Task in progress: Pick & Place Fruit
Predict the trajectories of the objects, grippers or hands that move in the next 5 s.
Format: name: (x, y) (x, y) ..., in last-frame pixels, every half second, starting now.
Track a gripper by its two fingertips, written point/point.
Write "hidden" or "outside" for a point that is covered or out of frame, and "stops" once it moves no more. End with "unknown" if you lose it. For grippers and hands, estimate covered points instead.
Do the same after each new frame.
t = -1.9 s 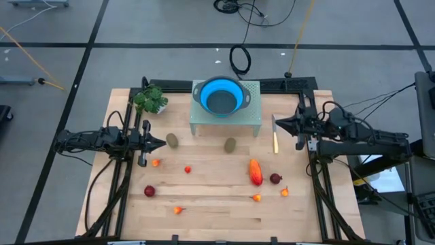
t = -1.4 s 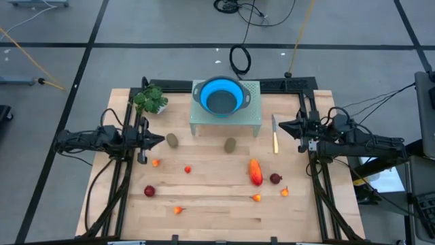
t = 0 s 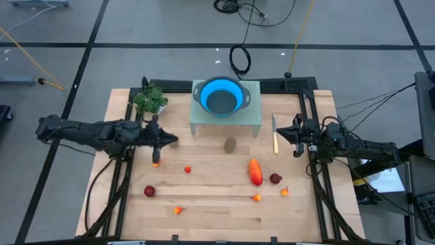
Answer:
robot's left gripper: (179, 139)/(179, 139) (180, 141)/(180, 142) (177, 143)/(178, 144) (177, 143)/(178, 143) (173, 139)/(177, 143) (168, 136)/(179, 146) (168, 140)/(181, 142) (165, 141)/(179, 140) (164, 142)/(179, 140) stops

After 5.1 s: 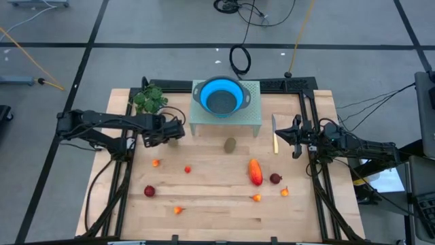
brown kiwi: (172, 141) (172, 141) (172, 141) (172, 141) (172, 141) (171, 140) (172, 136) (175, 133) (184, 122) (186, 115) (183, 108)
robot's left gripper: (162, 141)/(177, 136) (163, 142)/(178, 138) (164, 145)/(179, 141) (165, 142)/(177, 139) (167, 142)/(175, 140) (168, 140)/(175, 139) (172, 134)/(179, 132) (177, 131)/(183, 130) (191, 117)/(195, 124) (189, 108)/(194, 119) (186, 102)/(190, 110)

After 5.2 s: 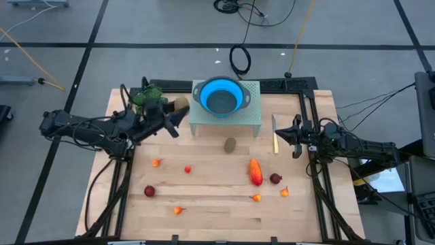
brown kiwi: (181, 105) (189, 98) (201, 87) (212, 82) (220, 82) (222, 88) (220, 93) (219, 94) (219, 95) (218, 98) (217, 99)
robot's left gripper: (184, 100)/(188, 106) (189, 95)/(193, 100) (201, 80)/(209, 86) (213, 74)/(220, 80) (219, 76)/(226, 81) (222, 88)/(228, 93) (218, 91)/(224, 96) (217, 91)/(224, 97) stops

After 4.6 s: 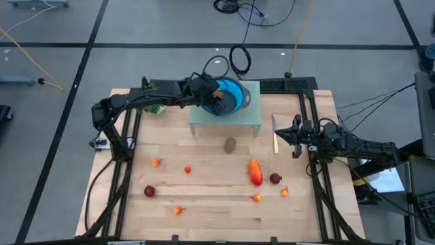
robot's left gripper: (215, 92)/(221, 98) (214, 91)/(221, 98) (213, 90)/(222, 99) (216, 85)/(226, 94) (213, 79)/(221, 87) (213, 86)/(213, 87) (215, 95)/(215, 95) (211, 93)/(211, 93) (200, 107)/(200, 107) (184, 116)/(184, 116) (175, 121)/(175, 121)
robot's right gripper: (275, 132)/(275, 132) (275, 132)/(275, 132) (275, 132)/(275, 132) (275, 132)/(275, 132) (275, 132)/(275, 132) (275, 132)/(275, 132) (274, 134)/(274, 134) (272, 135)/(272, 135) (268, 135)/(268, 135) (263, 139)/(263, 139) (259, 147)/(259, 147)

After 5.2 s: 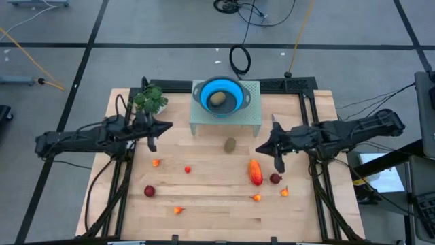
robot's left gripper: (173, 124)/(173, 124) (170, 129)/(170, 129) (168, 131)/(168, 131) stops
robot's right gripper: (256, 151)/(256, 151) (248, 165)/(248, 165) (253, 171)/(253, 171) (261, 174)/(261, 174) (259, 169)/(264, 165) (259, 171)/(265, 166) (257, 172)/(266, 165) (251, 164)/(265, 156) (246, 169)/(259, 161) (249, 173)/(263, 167) (249, 177)/(263, 170)

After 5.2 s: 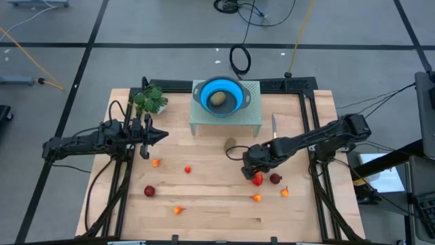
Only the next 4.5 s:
red-orange mango: (256, 172) (256, 172) (255, 173) (254, 174) (239, 168) (223, 159) (216, 152) (216, 139) (216, 125) (217, 110)
robot's right gripper: (249, 176)/(263, 169) (249, 179)/(263, 172) (248, 180)/(262, 172) (249, 178)/(257, 174) (234, 173)/(242, 170) (216, 161)/(221, 158) (210, 156)/(213, 150) (209, 151)/(211, 138) (210, 135)/(213, 123) (211, 114)/(217, 103)

